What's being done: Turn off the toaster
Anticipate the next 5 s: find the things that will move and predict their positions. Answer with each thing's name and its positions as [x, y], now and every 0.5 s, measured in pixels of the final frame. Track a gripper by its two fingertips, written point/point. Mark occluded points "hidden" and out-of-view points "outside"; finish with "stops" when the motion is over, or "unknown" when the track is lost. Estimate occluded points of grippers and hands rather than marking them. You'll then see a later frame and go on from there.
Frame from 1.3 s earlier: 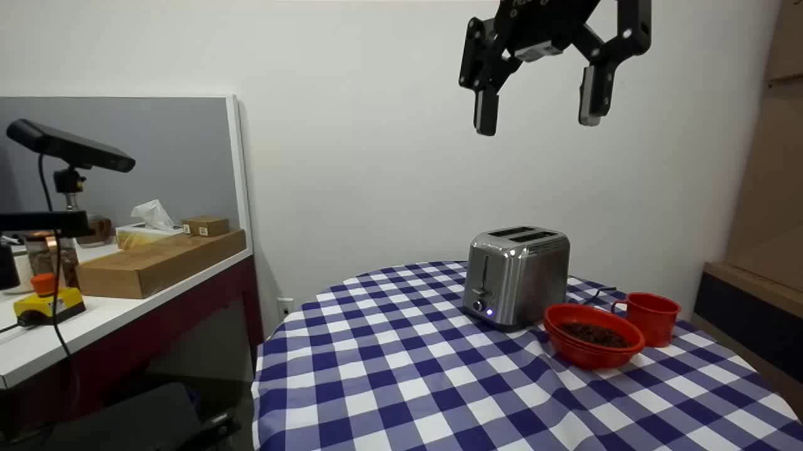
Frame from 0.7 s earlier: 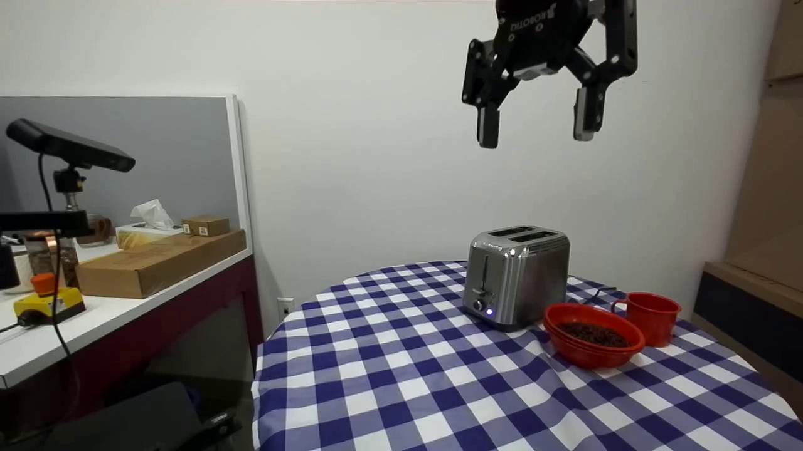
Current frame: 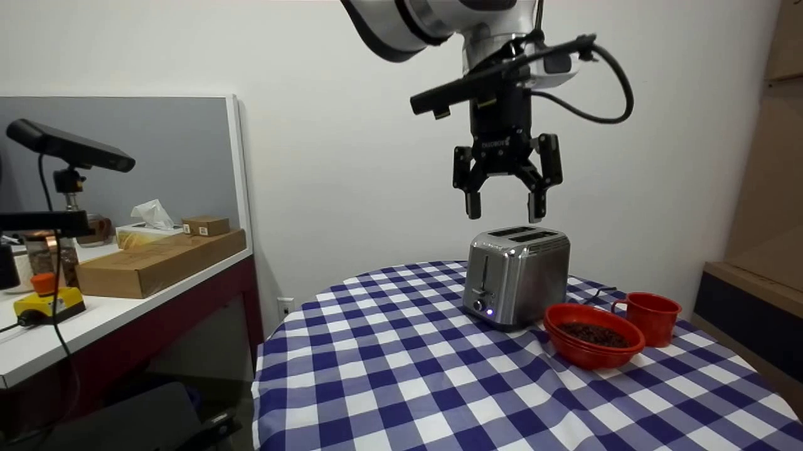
gripper: [535, 223]/[479, 221] [530, 274]/[483, 267] [528, 304]/[487, 293] [521, 323]/[483, 313] [523, 335]/[486, 324] [523, 337]/[487, 324] [522, 332]/[488, 319] [519, 331]/[485, 317] [525, 331]/[490, 317] [523, 332]/[489, 318] [517, 335]/[483, 320]

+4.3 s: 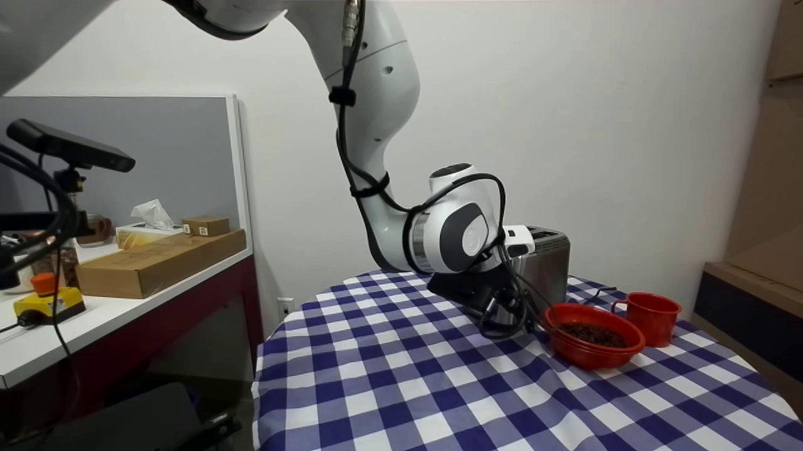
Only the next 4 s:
gripper: [526, 331]/[491, 317] [519, 335]/[484, 320] [519, 331]/[485, 316] [523, 328]/[488, 314] [517, 341]/[482, 326] [521, 333]/[486, 319] [521, 333]/[486, 318] [488, 344]/[455, 327] [454, 331]/[418, 311]

